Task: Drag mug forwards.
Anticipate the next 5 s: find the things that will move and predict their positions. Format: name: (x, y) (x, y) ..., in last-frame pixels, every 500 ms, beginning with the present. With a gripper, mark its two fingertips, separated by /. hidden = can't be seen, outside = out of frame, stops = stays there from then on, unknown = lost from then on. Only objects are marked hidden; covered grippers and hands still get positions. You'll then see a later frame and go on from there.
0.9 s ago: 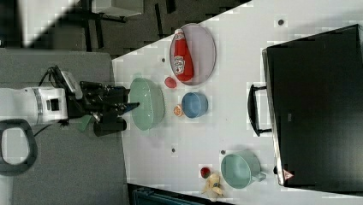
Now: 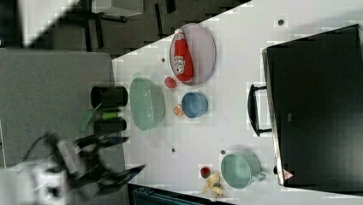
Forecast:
black two-finger gripper: (130, 138)/(146, 165) (196, 128)/(206, 154) (223, 121)/(227, 148) (239, 126)/(239, 147) (242, 128)/(242, 141) (237, 121)/(237, 127) (234, 104)/(234, 109) (232, 84)/(233, 89) (231, 63)/(231, 69) (230, 50)/(230, 56) (228, 39)/(229, 46)

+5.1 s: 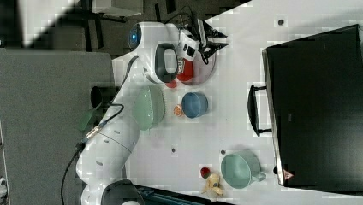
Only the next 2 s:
black two-finger gripper: (228, 36)/(229, 44) (219, 29)/(224, 51) (199, 51)/(204, 77) (177, 77)/(183, 104) (162, 94)/(169, 123)

